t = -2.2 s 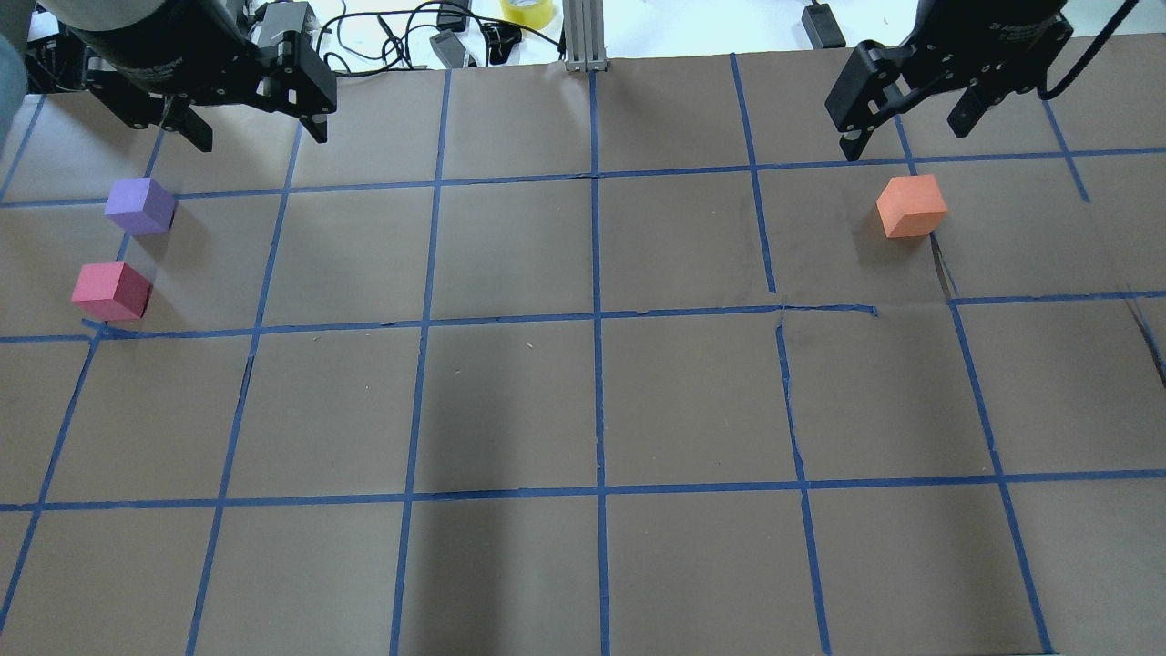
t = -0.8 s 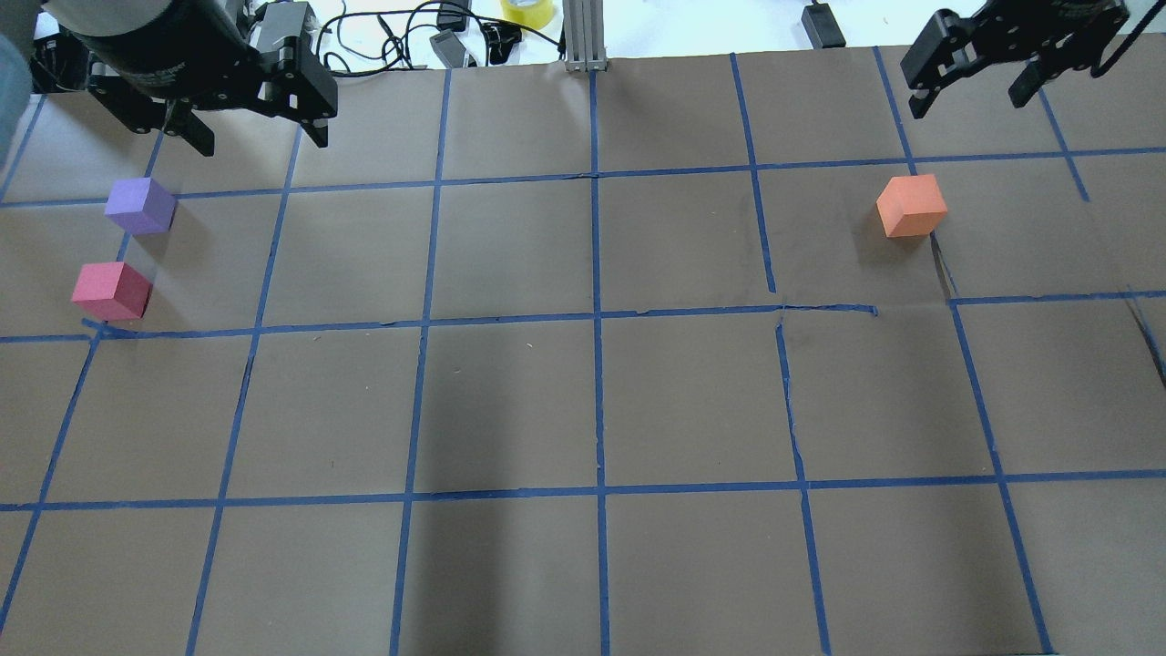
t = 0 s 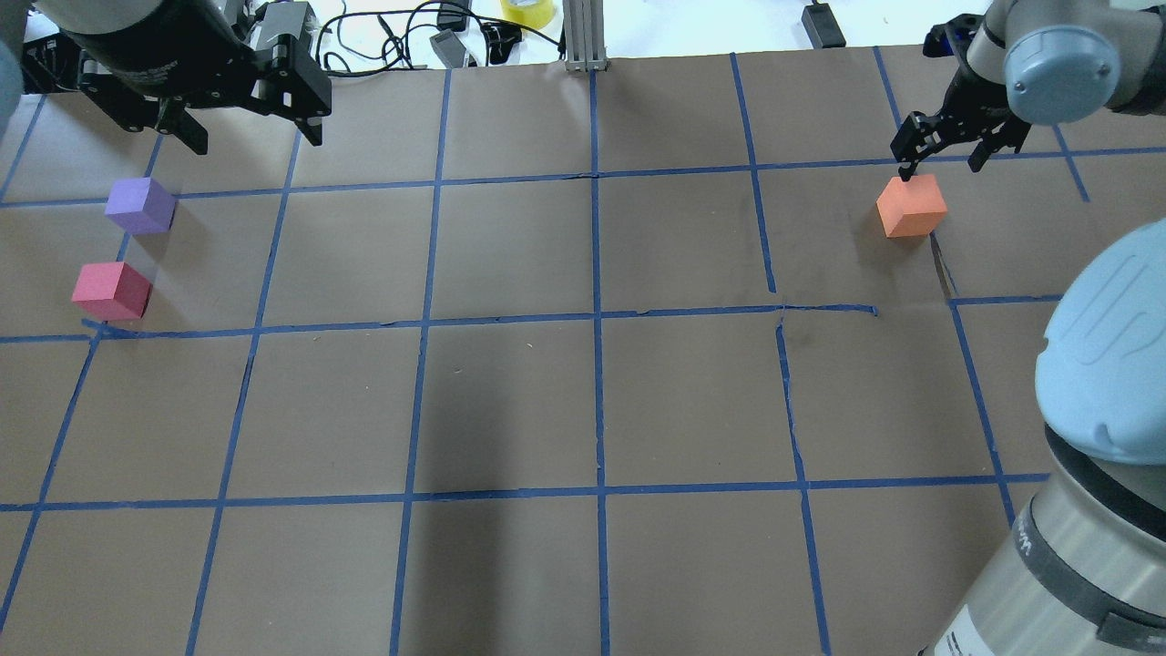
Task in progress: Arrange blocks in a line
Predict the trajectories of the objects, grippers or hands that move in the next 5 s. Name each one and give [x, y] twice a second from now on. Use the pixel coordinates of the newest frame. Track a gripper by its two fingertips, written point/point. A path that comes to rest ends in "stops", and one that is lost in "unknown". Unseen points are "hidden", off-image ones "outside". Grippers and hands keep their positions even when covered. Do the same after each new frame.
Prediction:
orange block: [911, 206] [911, 206] [908, 197] [904, 182] [799, 186] [687, 201] [627, 223] [581, 247] [574, 255] stops
robot's left gripper: [211, 147]/[315, 137] [206, 146]/[310, 135] [205, 146]/[309, 135] [205, 146]/[309, 135] [204, 146]/[309, 135] [203, 146]/[308, 135] [203, 146]/[308, 135] [202, 146]/[307, 135] [202, 147]/[307, 136] [206, 150]/[310, 140] [242, 196]/[339, 185]
robot's right gripper: [907, 176]/[971, 167] [892, 198]/[952, 188] [895, 205]/[940, 199] [885, 181]/[921, 178] [778, 173]/[815, 170] [668, 196]/[706, 195] [581, 234]/[618, 231] [560, 249]/[597, 247] [556, 261]/[591, 256] [552, 260]/[598, 254] [601, 213]/[667, 204]

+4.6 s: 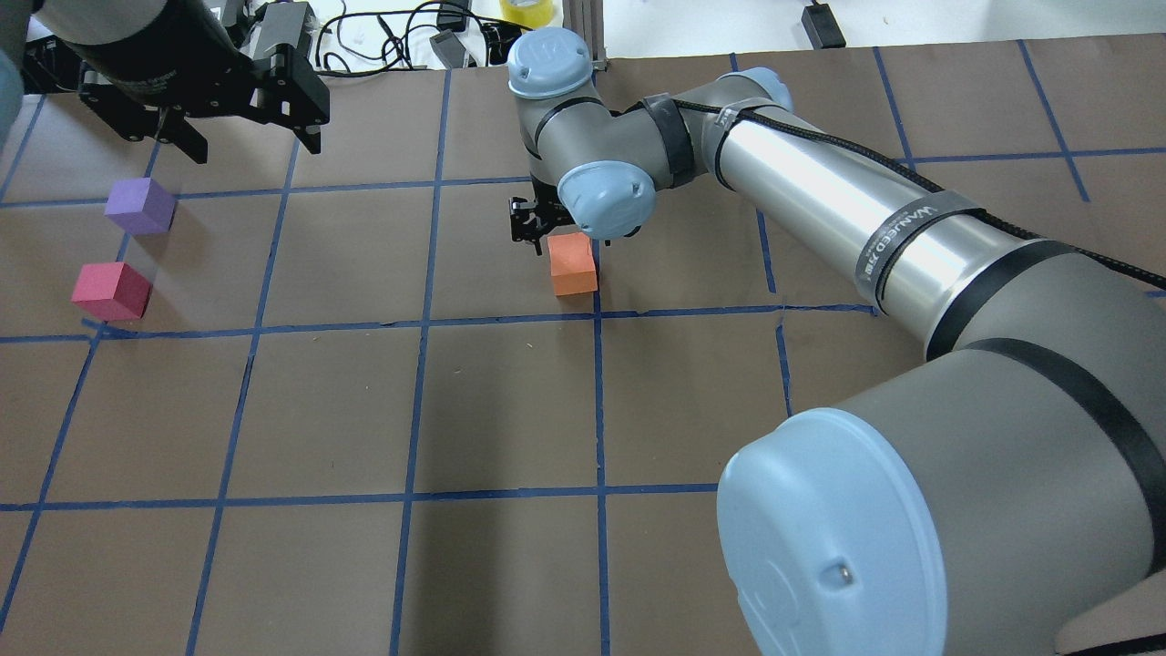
orange block: [572, 262] [572, 262] [572, 262] [572, 262] [572, 262] [572, 262] [572, 262] [575, 268] [567, 257] [466, 215] [328, 200]
robot's left gripper: [211, 155]/[314, 145] [269, 233]/[359, 223] [362, 268]/[435, 254] [456, 243]/[522, 226] [521, 231]/[583, 215] [530, 247]/[590, 229] [538, 261]/[596, 244] [550, 268]/[594, 256] [556, 259]/[588, 251] [461, 210]/[493, 202] [318, 188]/[353, 181]
robot's right gripper: [548, 250]/[607, 242] [648, 201]/[717, 190] [787, 200]/[863, 189] [825, 193]/[909, 184] [827, 181]/[922, 170] [822, 214]/[913, 200] [842, 211]/[934, 190] [872, 209]/[968, 183] [876, 212]/[973, 185] [877, 211]/[973, 185] [887, 246]/[987, 220]

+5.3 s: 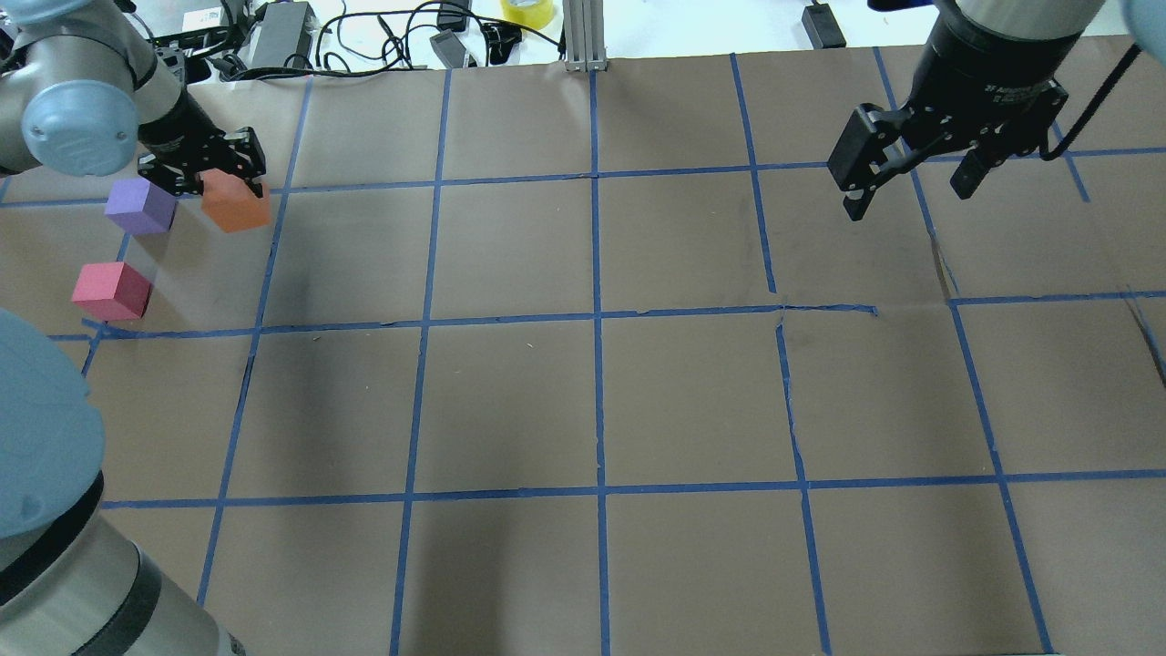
orange block: [233, 200] [163, 197] [123, 209] [98, 225] [99, 231] [105, 238] [117, 247] stops
robot's left gripper: [226, 203]/[260, 194] [151, 198]/[184, 195] [113, 209]/[145, 207] [90, 227]/[122, 224] [91, 232]/[122, 229] [98, 241]/[129, 238] [108, 249]/[139, 247] [114, 252]/[145, 249] [117, 253]/[148, 251] [115, 249]/[149, 247] [88, 227]/[147, 226]
robot's right gripper: [856, 213]/[955, 193] [849, 199]/[942, 180] [845, 178]/[944, 165] [825, 163]/[926, 160] [803, 138]/[901, 136] [808, 136]/[907, 134] [819, 158]/[920, 154] stops

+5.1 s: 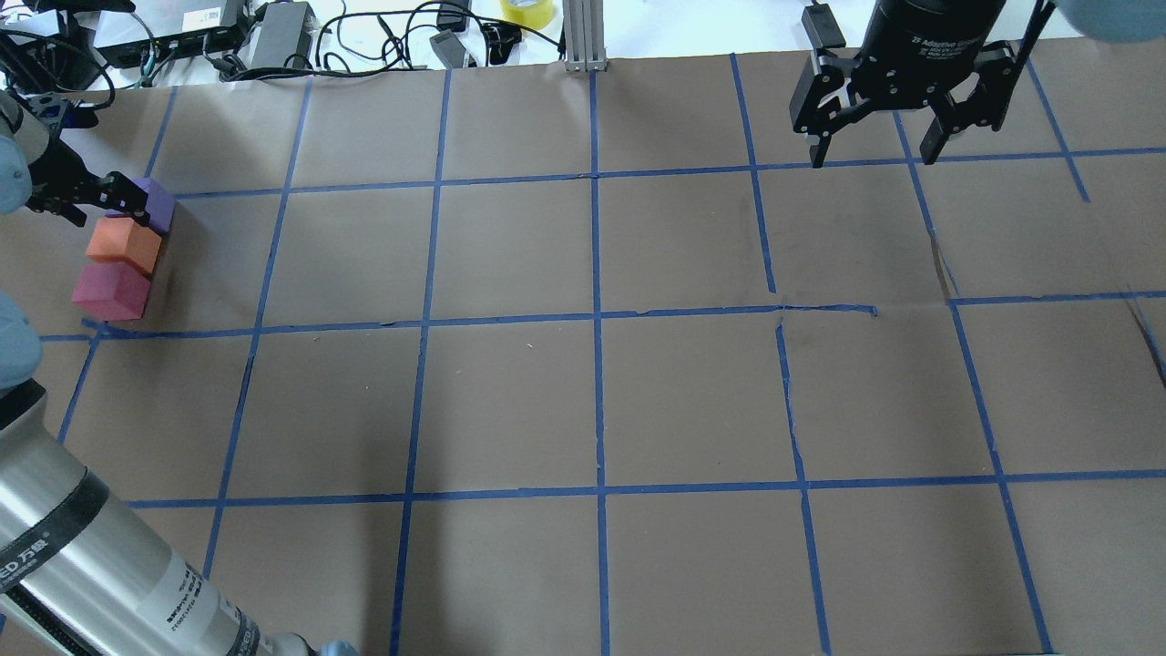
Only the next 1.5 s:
robot's left gripper: [87, 224]/[146, 223] [76, 194]/[140, 196] [81, 149]/[159, 150] [148, 143]/[242, 137]
robot's right gripper: [819, 161]/[921, 158] [823, 156]/[925, 154] [834, 146]/[937, 146] [838, 143]/[944, 142]

